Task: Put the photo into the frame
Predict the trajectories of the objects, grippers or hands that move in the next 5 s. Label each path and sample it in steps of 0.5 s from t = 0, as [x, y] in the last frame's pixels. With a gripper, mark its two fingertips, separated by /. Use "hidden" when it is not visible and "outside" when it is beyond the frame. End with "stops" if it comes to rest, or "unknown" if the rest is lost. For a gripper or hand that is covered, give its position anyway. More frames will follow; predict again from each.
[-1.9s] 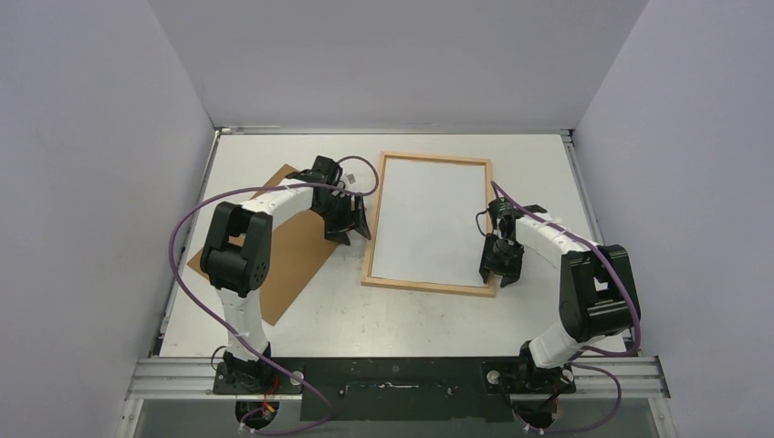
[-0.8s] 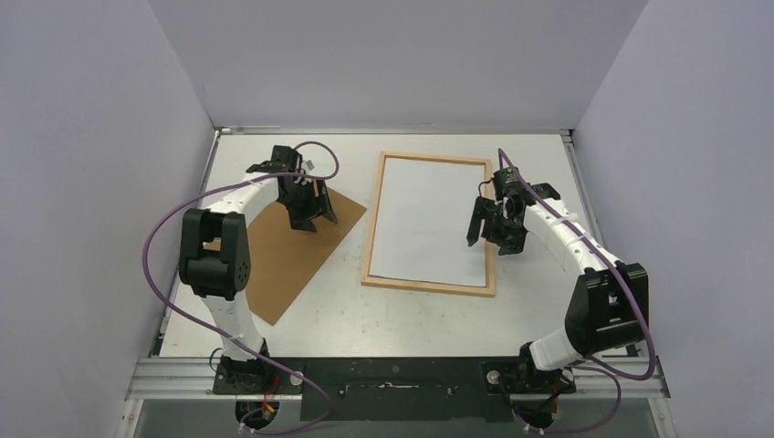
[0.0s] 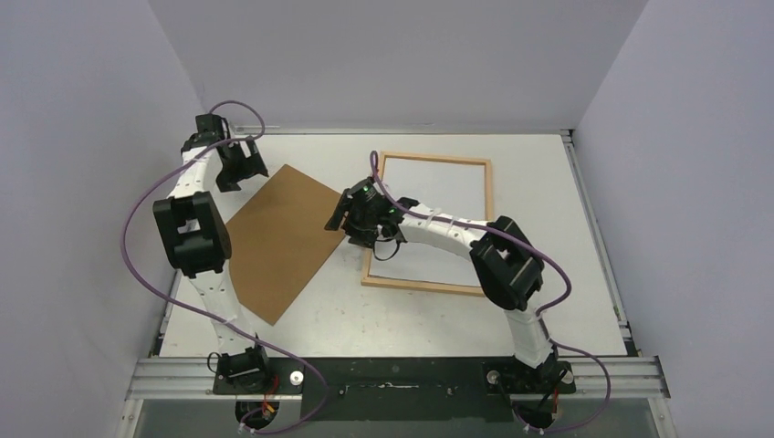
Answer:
brown backing board: [279, 238] [279, 238] [276, 237] [270, 236] [274, 235] [288, 233] [312, 235] [327, 239] stops
robot's left gripper: [242, 188]/[268, 175] [245, 194]/[271, 185] [250, 195]/[267, 185] [249, 191]/[262, 182] [254, 192]/[265, 182] [259, 195]/[268, 184] [284, 196]/[293, 185] [296, 202]/[304, 191] stops
robot's right gripper: [328, 227]/[350, 239] [328, 233]/[350, 246] [316, 231]/[336, 244] [307, 233]/[326, 245] [315, 232]/[334, 243] [327, 217]/[345, 227] [359, 213]/[377, 224] [375, 218]/[393, 231] [383, 220]/[403, 236] [377, 227]/[397, 243] [375, 225]/[388, 236]

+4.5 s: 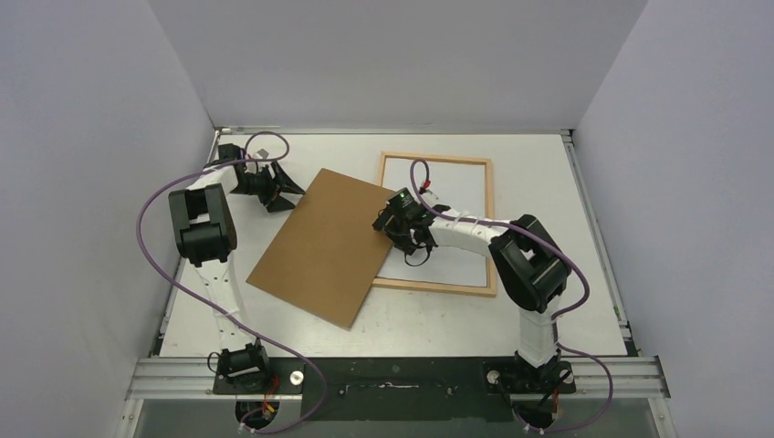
brown backing board: [333, 243] [330, 240] [326, 234] [320, 229] [325, 227] [329, 227] [334, 215] [342, 199] [359, 178] [385, 162] [394, 161]
robot's left gripper: [296, 205]/[305, 193] [294, 204]/[304, 192] [292, 203]/[302, 191] [290, 201]/[301, 189] [270, 164]/[292, 155] [250, 175]/[286, 171] [284, 194]/[313, 207] [274, 210]/[307, 225] [287, 188]/[316, 194] [350, 185]/[381, 201] [365, 174]/[403, 192]
robot's right gripper: [377, 228]/[396, 244] [375, 225]/[388, 236] [370, 213]/[378, 220] [361, 204]/[363, 206] [364, 200]/[365, 201] [366, 199]/[368, 201] [367, 192]/[369, 194] [366, 169]/[369, 171] [382, 155]/[385, 156] [405, 135]/[408, 137] [408, 139]/[411, 141]

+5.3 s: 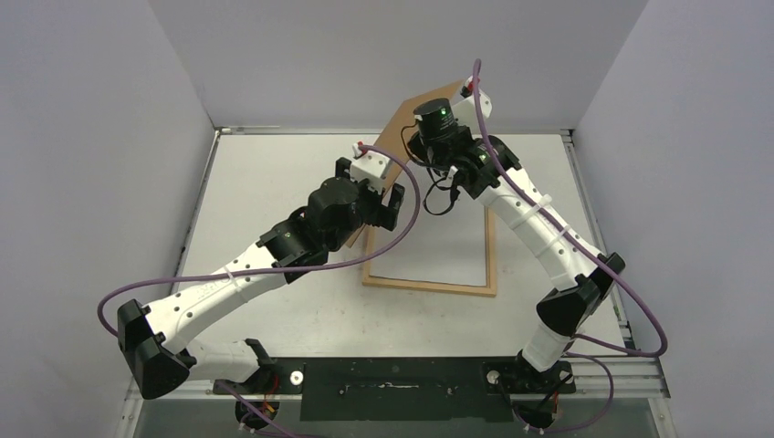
brown backing board: [400, 161] [404, 163] [405, 166] [404, 169] [399, 173] [387, 174] [373, 168] [373, 139] [377, 98] [386, 73] [377, 56]
robot's left gripper: [369, 180]/[402, 197] [374, 192]/[384, 197] [373, 192]/[381, 198] [375, 189]/[379, 193] [374, 191]/[378, 195] [362, 191]/[365, 193] [351, 174]/[355, 176] [342, 152]/[346, 153] [326, 116]/[330, 117] [324, 95]/[327, 96] [301, 81]/[304, 81]
robot's right gripper: [414, 137]/[417, 139] [416, 141]/[419, 143] [416, 145]/[418, 147] [416, 145]/[418, 148] [406, 136]/[415, 149] [405, 121]/[422, 152] [430, 128]/[447, 154] [421, 164]/[441, 184] [445, 117]/[457, 133] [450, 95]/[448, 96] [465, 91]/[454, 84]

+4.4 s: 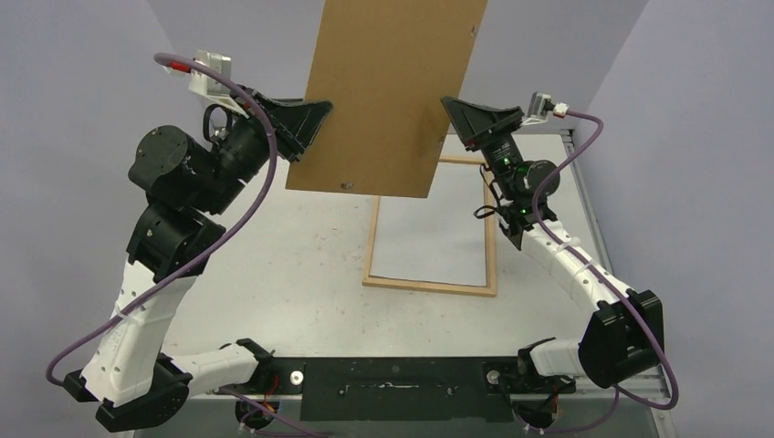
brown backing board: [387, 75] [378, 58] [373, 50] [376, 55] [381, 62] [383, 81] [401, 103] [424, 121] [442, 156] [453, 188] [450, 207]
robot's left gripper: [326, 98]/[329, 99] [302, 81]/[305, 82] [294, 77]/[296, 77] [294, 85]/[297, 86] [301, 91]/[304, 92] [300, 101]/[322, 108] [300, 123]/[331, 130] [319, 153]/[353, 152] [329, 172]/[358, 166] [353, 212]/[372, 206] [366, 222]/[377, 218]
robot's right gripper: [444, 97]/[445, 100] [464, 93]/[454, 86] [462, 76]/[448, 69] [464, 79]/[449, 70] [466, 74]/[458, 70] [473, 72]/[470, 70] [472, 87]/[470, 88] [484, 115]/[484, 116] [499, 148]/[499, 150] [499, 172]/[500, 174] [496, 188]/[497, 189]

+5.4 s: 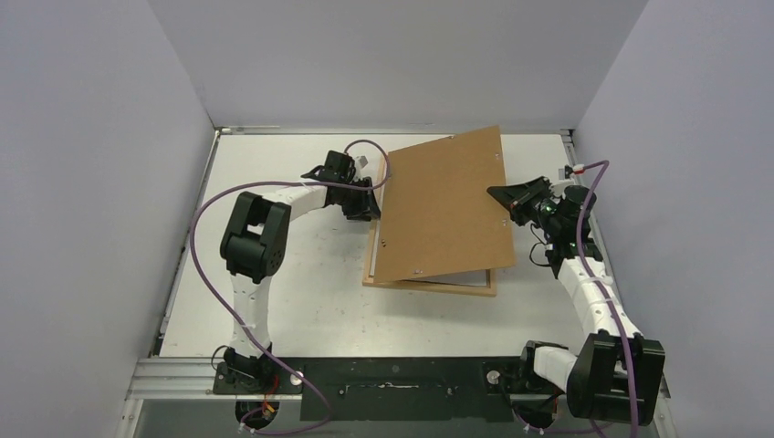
brown backing board: [444, 208] [442, 216] [431, 215] [420, 217] [415, 219] [411, 218] [408, 217] [408, 222] stops
wooden picture frame: [432, 223] [425, 225] [411, 230] stops
white photo sheet: [431, 223] [424, 225] [411, 229] stops
robot's left gripper: [372, 218]/[381, 216] [365, 220]/[370, 220] [344, 233]/[358, 230] [333, 222]/[347, 219] [337, 226]/[348, 222] [341, 231]/[348, 228] stops
robot's right gripper: [490, 189]/[490, 191] [487, 197]/[488, 199] [467, 193]/[468, 195] [459, 194]/[460, 195] [451, 199]/[451, 201] [447, 199]/[448, 200] [444, 200]/[444, 201] [440, 211]/[445, 216] [439, 221]/[449, 227] [432, 219]/[446, 226] [431, 214]/[457, 220]

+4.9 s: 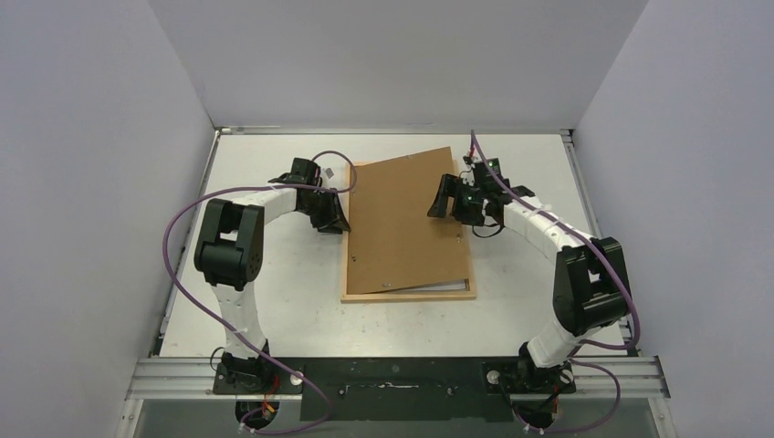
brown backing board: [406, 223] [406, 229] [402, 232] [398, 235] stops
wooden picture frame: [406, 230] [406, 230] [402, 233] [398, 236] stops
robot's left gripper: [343, 231]/[349, 229] [340, 231]/[352, 226] [340, 230]/[351, 226] [338, 232]/[345, 229] [330, 242]/[339, 240] stops
robot's right gripper: [430, 214]/[455, 220] [444, 220]/[475, 225] [437, 232]/[466, 237] [434, 237]/[460, 242] [434, 212]/[462, 217] [436, 206]/[463, 210] [439, 206]/[458, 209] [444, 204]/[455, 207] [445, 204]/[454, 206] [443, 202]/[450, 205] [439, 198]/[454, 204]

